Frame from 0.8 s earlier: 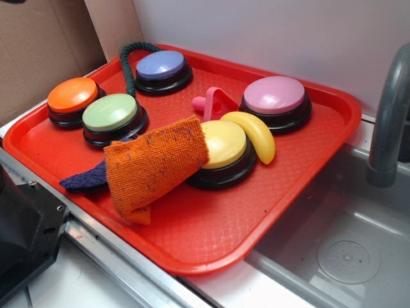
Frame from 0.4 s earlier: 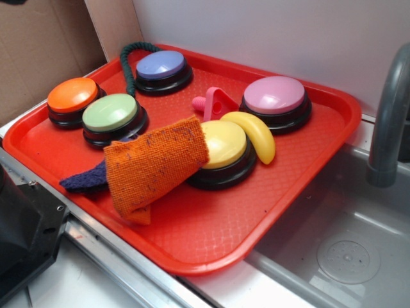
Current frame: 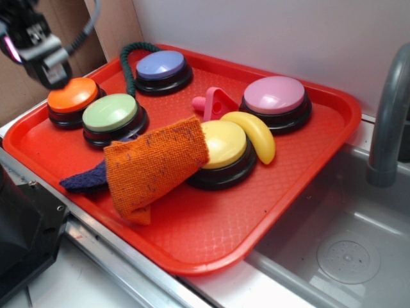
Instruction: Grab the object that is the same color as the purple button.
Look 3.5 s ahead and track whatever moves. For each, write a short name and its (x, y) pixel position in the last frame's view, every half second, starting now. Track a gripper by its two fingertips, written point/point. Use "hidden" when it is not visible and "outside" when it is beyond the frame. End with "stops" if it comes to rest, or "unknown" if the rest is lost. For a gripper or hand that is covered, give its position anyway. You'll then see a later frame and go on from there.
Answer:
dark purple cloth: (108, 168) (108, 168) (108, 169) (109, 171) (110, 153) (113, 106) (116, 59) (119, 21)
orange knitted cloth: (152, 167) (153, 168) (154, 172) (154, 175) (154, 177) (151, 175) (147, 173) (145, 172)
robot's right gripper: (31, 61)/(59, 78) (80, 139)/(111, 161) (90, 170)/(123, 195) (92, 180)/(124, 205) (100, 185)/(121, 200) (97, 175)/(111, 184) (104, 97)/(119, 103) (108, 15)/(125, 19)

